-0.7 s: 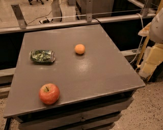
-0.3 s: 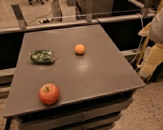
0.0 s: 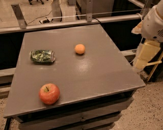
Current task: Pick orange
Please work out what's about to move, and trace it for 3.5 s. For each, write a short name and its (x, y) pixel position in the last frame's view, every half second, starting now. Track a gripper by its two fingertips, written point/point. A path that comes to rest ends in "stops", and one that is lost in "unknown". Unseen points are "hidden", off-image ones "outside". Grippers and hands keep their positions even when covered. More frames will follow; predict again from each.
robot gripper: (137, 71)/(133, 32) (114, 63)/(111, 32) (97, 61)/(94, 34) (85, 60)/(82, 36) (81, 60)/(78, 38) (80, 59)/(79, 41) (80, 56)/(79, 43) (80, 53)/(79, 43)

